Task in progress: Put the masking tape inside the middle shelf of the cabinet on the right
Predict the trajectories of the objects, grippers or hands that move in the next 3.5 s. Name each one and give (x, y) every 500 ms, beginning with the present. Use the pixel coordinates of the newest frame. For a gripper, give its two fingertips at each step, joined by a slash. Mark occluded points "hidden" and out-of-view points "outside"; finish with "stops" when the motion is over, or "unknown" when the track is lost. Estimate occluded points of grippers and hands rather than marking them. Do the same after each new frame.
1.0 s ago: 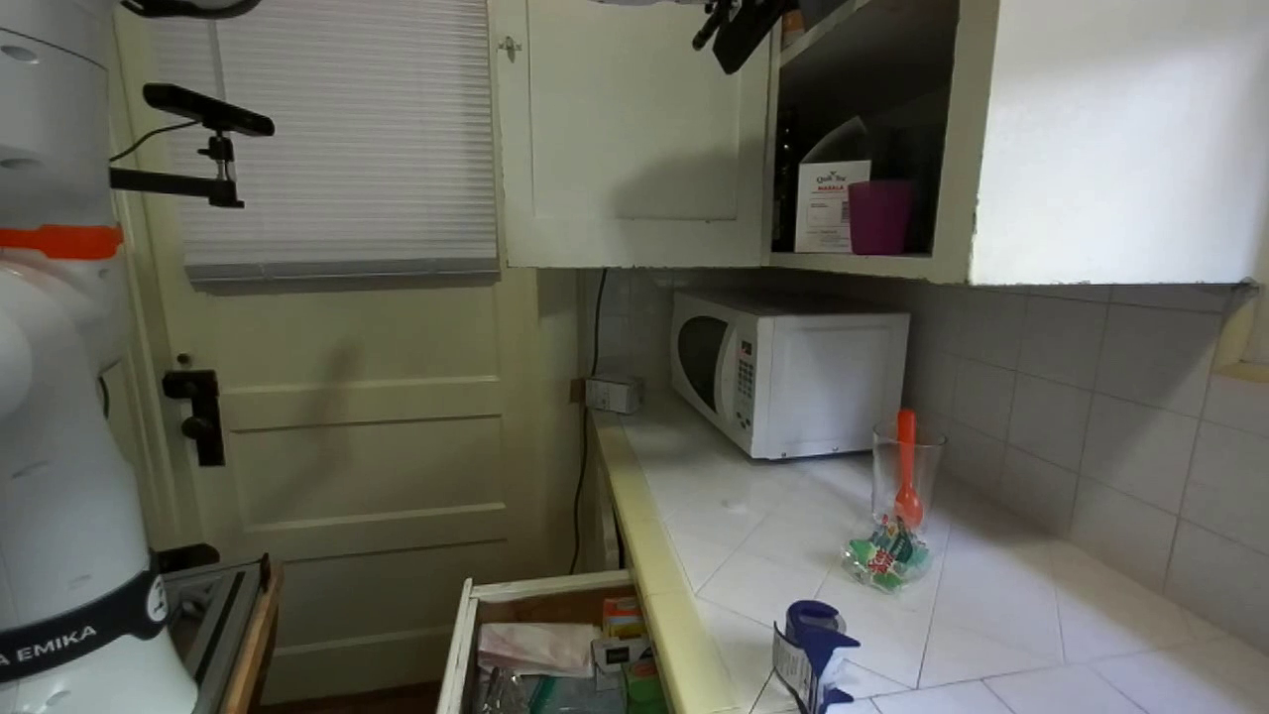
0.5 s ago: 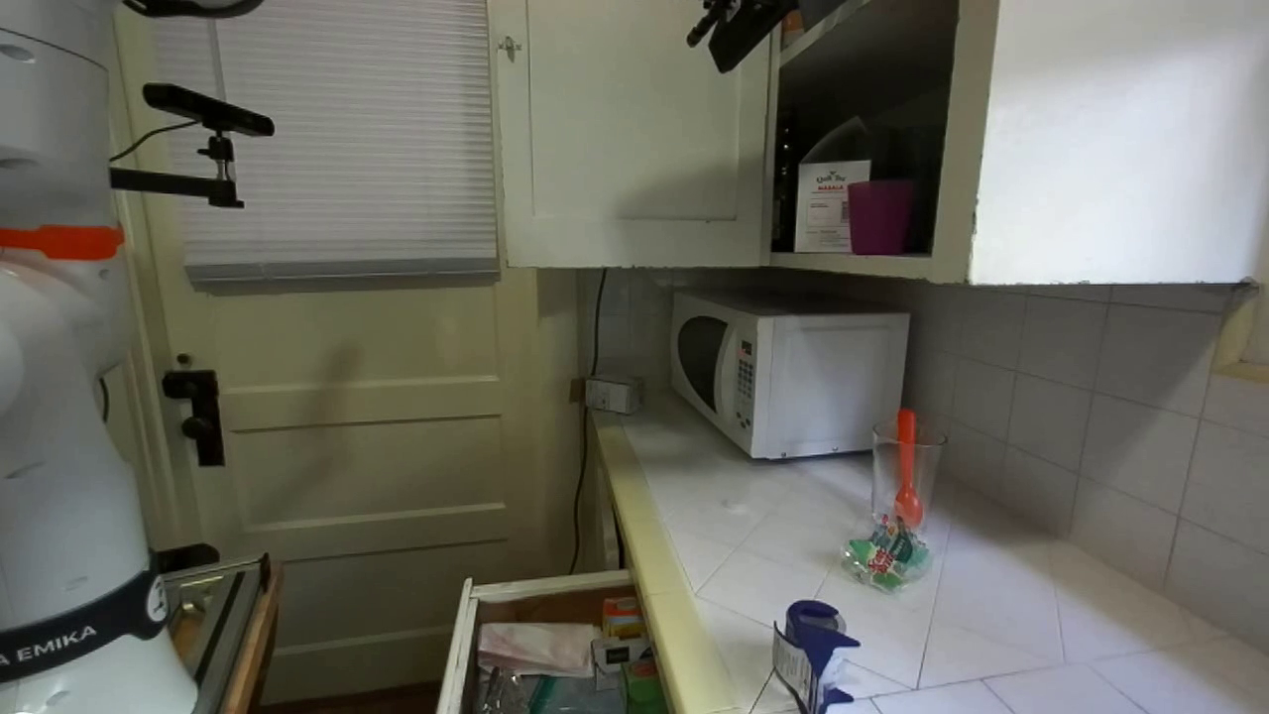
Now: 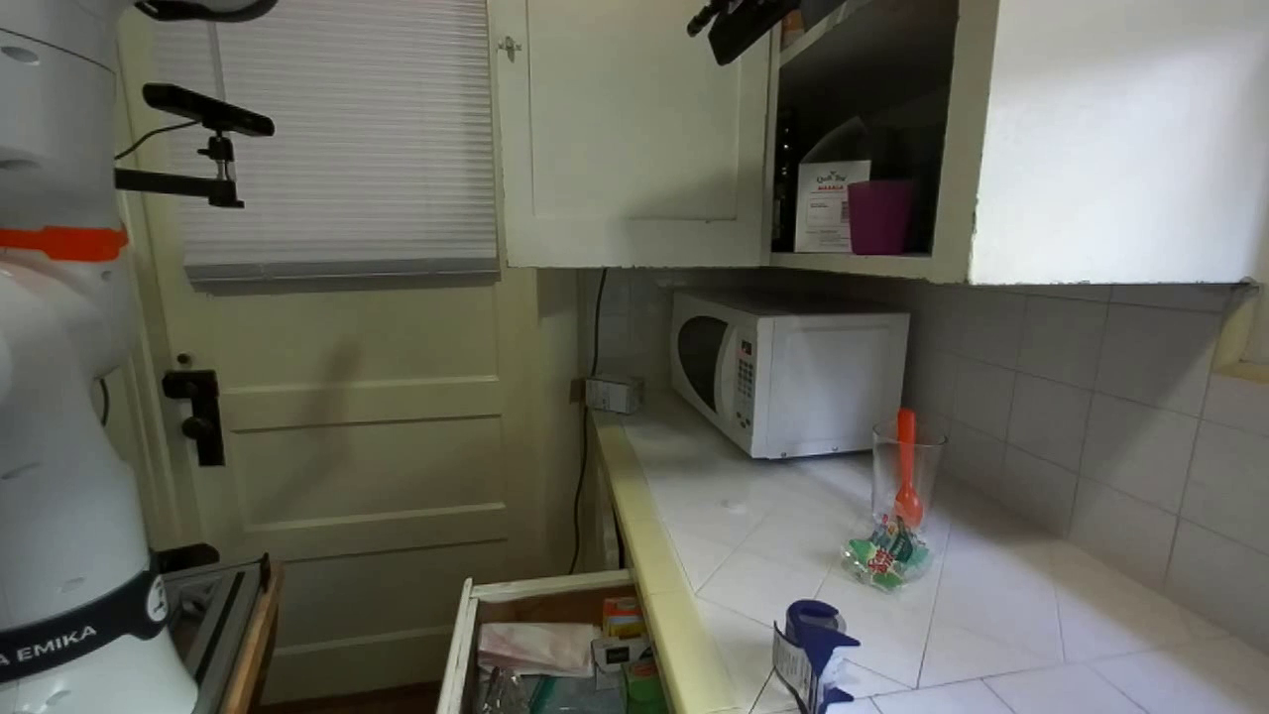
gripper: outside outside outside outside outside outside outside/(843, 44) (790, 154)/(745, 182)

